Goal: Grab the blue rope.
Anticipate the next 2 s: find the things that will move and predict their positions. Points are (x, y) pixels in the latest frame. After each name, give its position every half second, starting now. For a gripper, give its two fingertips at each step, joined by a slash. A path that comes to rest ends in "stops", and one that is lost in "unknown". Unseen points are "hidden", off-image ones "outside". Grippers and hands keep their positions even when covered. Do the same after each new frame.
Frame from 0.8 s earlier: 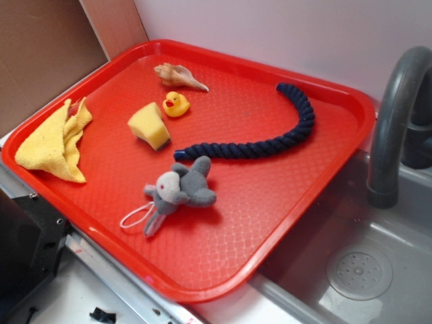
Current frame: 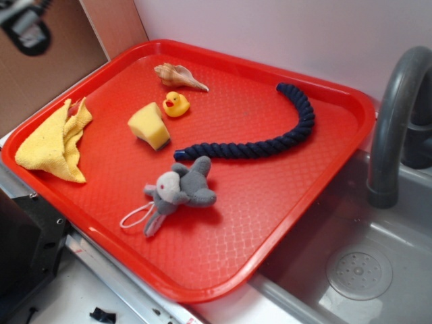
robot's right gripper: (22, 16)/(46, 39) (152, 38)/(162, 75) (252, 106)/(258, 140) (281, 139)/(285, 175) (284, 150)/(287, 170)

